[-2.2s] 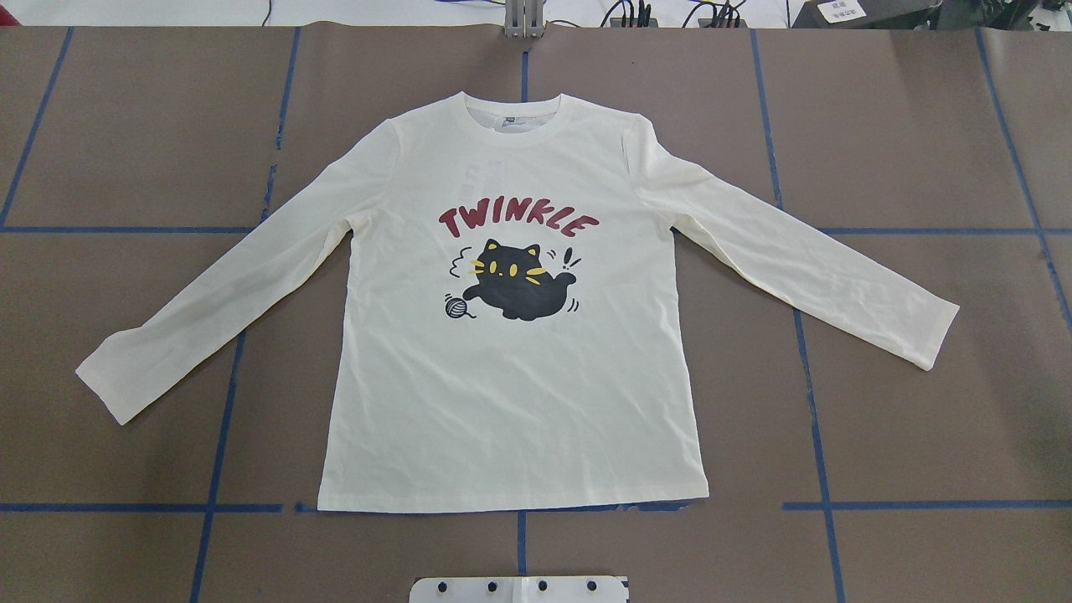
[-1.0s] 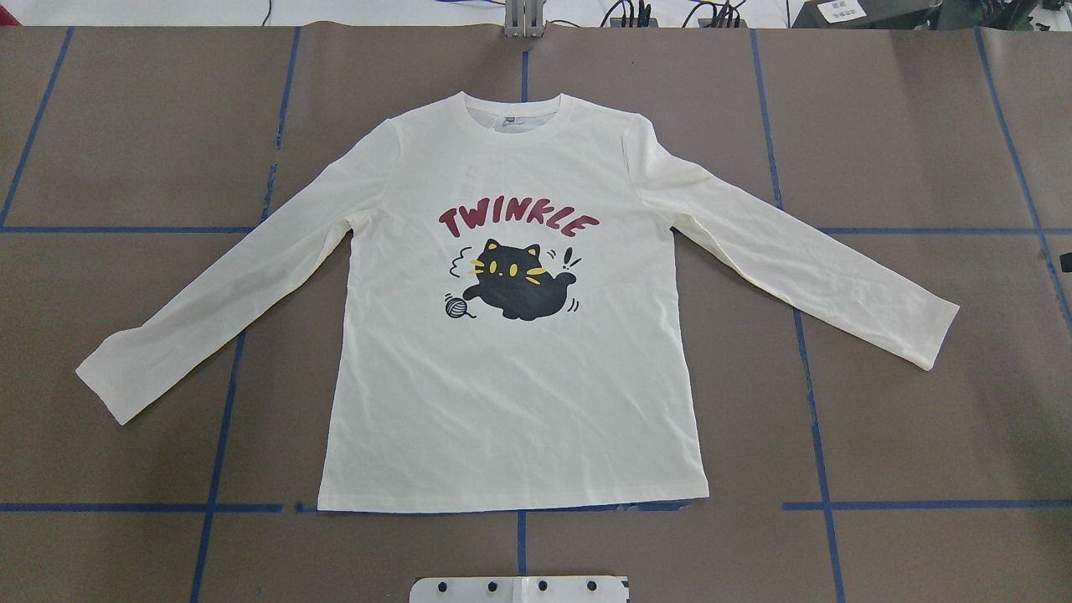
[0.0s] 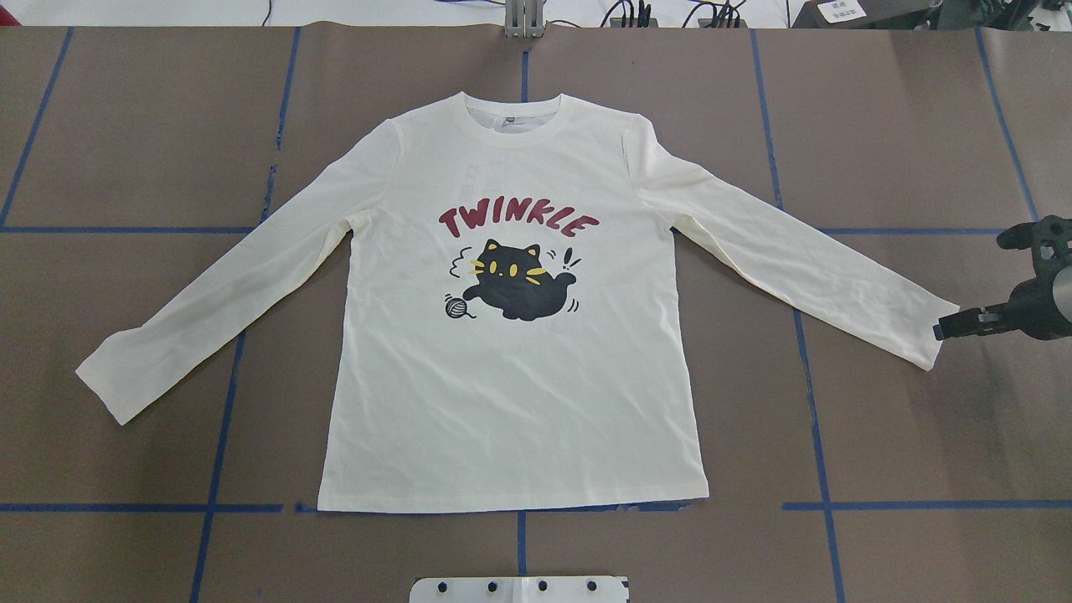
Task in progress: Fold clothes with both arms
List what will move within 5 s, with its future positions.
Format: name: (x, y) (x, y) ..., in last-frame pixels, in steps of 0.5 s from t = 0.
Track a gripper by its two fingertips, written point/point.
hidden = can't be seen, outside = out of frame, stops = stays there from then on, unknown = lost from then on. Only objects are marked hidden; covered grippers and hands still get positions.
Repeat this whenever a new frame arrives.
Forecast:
robot's right gripper: (938, 333)/(995, 326) (917, 345)/(971, 337) (912, 349)/(966, 342) (911, 345)/(965, 339) (919, 343)/(973, 337) (921, 342)/(974, 337) (925, 343)/(963, 340) (927, 339)/(953, 337) (934, 328)/(934, 328) (915, 310)/(915, 310) (807, 248)/(807, 248)

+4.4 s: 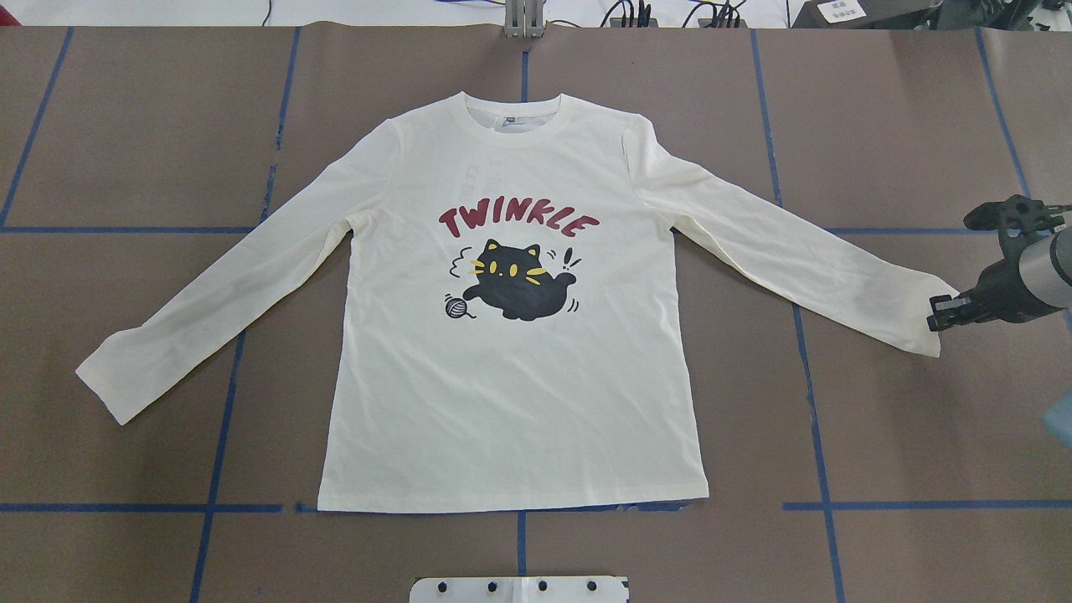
white long-sleeve shirt: (514, 307) (505, 307) (496, 306) (484, 305) stops
robot's left gripper: outside outside outside outside outside outside outside outside outside outside outside/(42, 275)
robot's right gripper: (927, 320)/(927, 320) (844, 270)/(844, 270) (697, 179)/(697, 179) (521, 85)/(522, 86) (407, 138)/(407, 138) (376, 141)/(376, 141) (330, 156)/(345, 158) (293, 170)/(360, 178) (333, 191)/(402, 202) (470, 190)/(537, 199) (660, 188)/(726, 187)

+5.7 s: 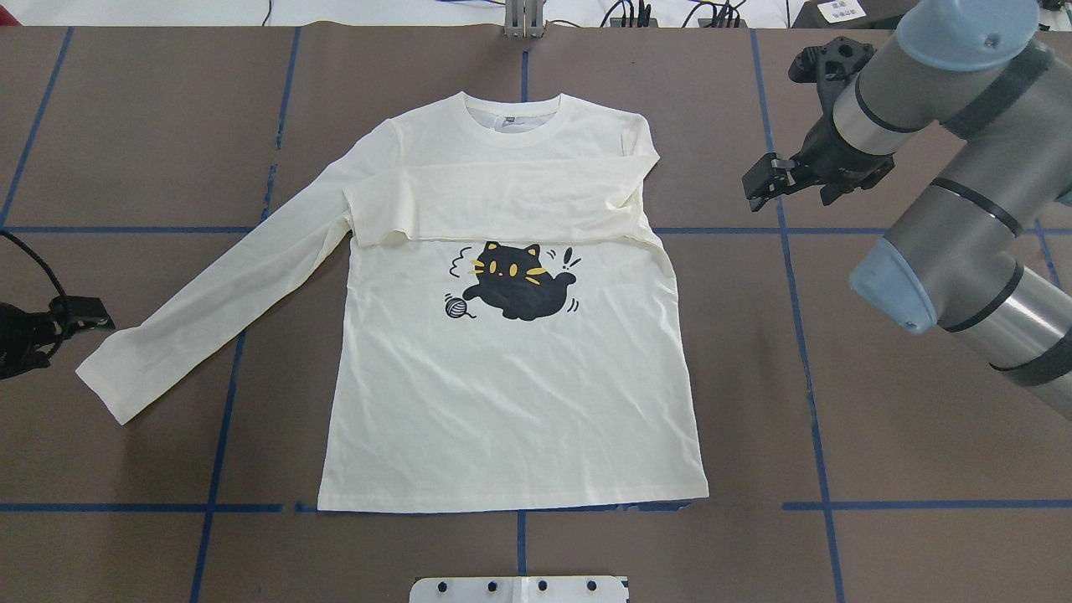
robot's left gripper: (61, 381)/(122, 348) (61, 396)/(122, 363) (62, 400)/(123, 367) (74, 411)/(133, 377) (82, 410)/(131, 382) (88, 407)/(128, 384) (98, 402)/(122, 388) (109, 397)/(115, 393) (125, 386)/(127, 385) (178, 283)/(179, 282) (299, 150)/(301, 149)
robot's right gripper: (762, 210)/(828, 204) (763, 211)/(829, 205) (763, 211)/(828, 205) (763, 211)/(828, 205) (759, 212)/(825, 206) (758, 211)/(824, 206) (758, 212)/(824, 206) (758, 211)/(824, 205) (767, 212)/(833, 207) (822, 236)/(890, 233) (863, 258)/(933, 255)

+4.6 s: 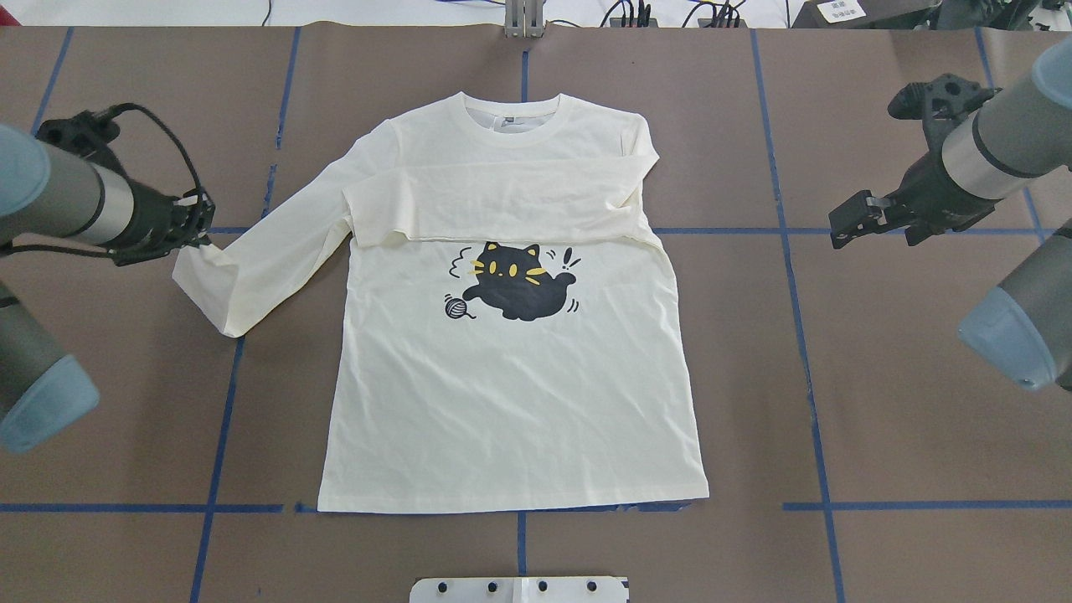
white long-sleeve shirt: (487, 307) (501, 308) (509, 308) stops
robot's left gripper: (201, 246)/(203, 245) (342, 120)/(344, 119) (508, 94)/(510, 93) (550, 121)/(551, 120) (590, 160)/(602, 152) (574, 174)/(623, 147) (500, 207)/(558, 185) (385, 254)/(448, 242) (328, 285)/(393, 276) stops
robot's right gripper: (834, 242)/(903, 239) (867, 260)/(938, 258) (870, 263)/(941, 261) (869, 262)/(940, 260) (867, 261)/(938, 260) (864, 260)/(935, 258) (807, 270)/(875, 278) (728, 339)/(794, 351) (669, 441)/(733, 452) (658, 474)/(722, 483) (663, 474)/(724, 483)

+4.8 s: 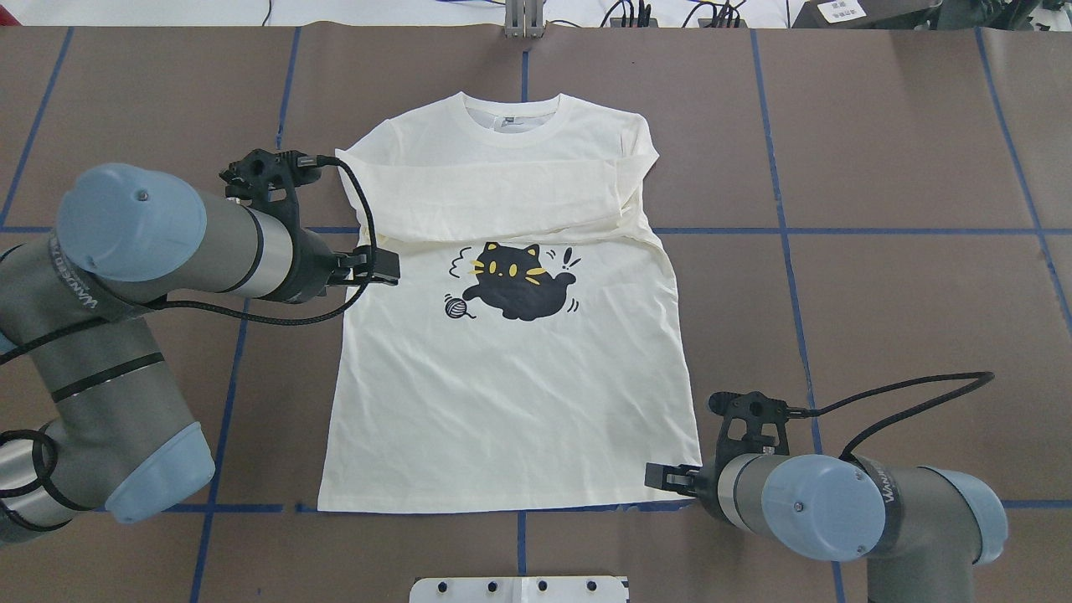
robot's left gripper: (328, 287)/(393, 278) (328, 286)/(393, 277) (326, 287)/(392, 278) (310, 302)/(375, 291) (281, 409)/(344, 385) (295, 494)/(357, 467) (298, 504)/(356, 480) (303, 503)/(352, 483) (316, 501)/(345, 489) (331, 503)/(333, 502) (325, 504)/(327, 503)
robot's right gripper: (660, 474)/(724, 483) (670, 475)/(715, 481) (687, 476)/(695, 477) (684, 471)/(686, 471) (679, 462)/(681, 462) (676, 455)/(678, 456) stops

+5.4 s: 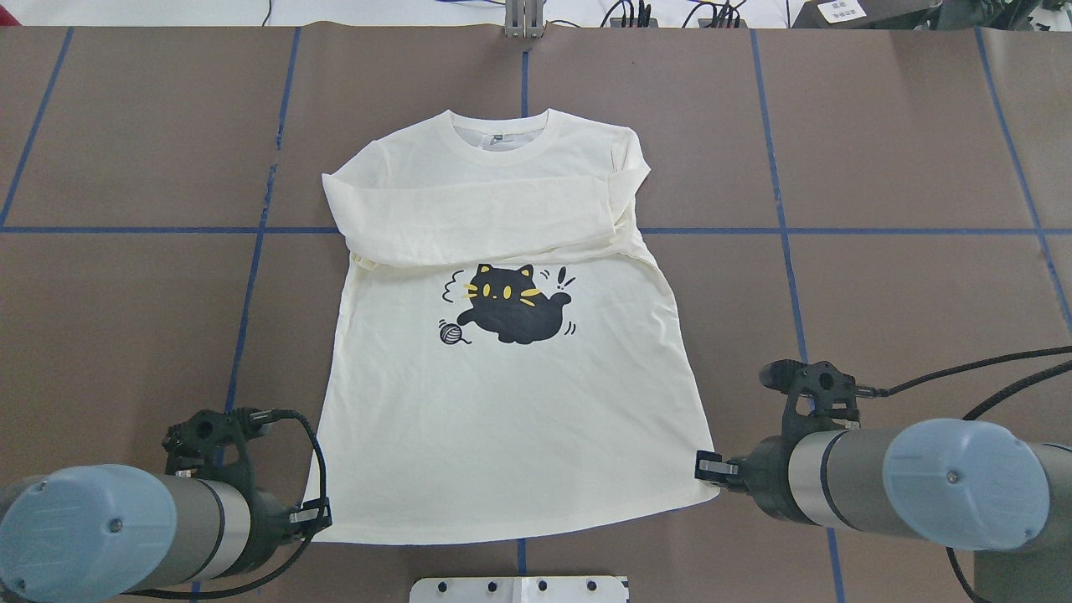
white long-sleeve shirt: (506, 338) (520, 409) (518, 384) (516, 350) (513, 316) (503, 300) (506, 292) stops
robot's left gripper: (305, 531)/(306, 531) outside outside (281, 493)/(283, 492) (316, 338)/(318, 338) (297, 259)/(299, 258) (318, 233)/(320, 232) (317, 227)/(318, 227) (322, 224)/(323, 224) (327, 222)/(329, 222) (312, 220)/(358, 206)
robot's right gripper: (709, 478)/(711, 478) (748, 567)/(750, 567) (726, 524)/(728, 524) (714, 362)/(716, 363) (683, 260)/(685, 260) (660, 210)/(662, 210) (653, 184)/(654, 184) (655, 183)/(657, 184) (654, 185)/(656, 186) (646, 184)/(658, 189) (638, 187)/(690, 207)

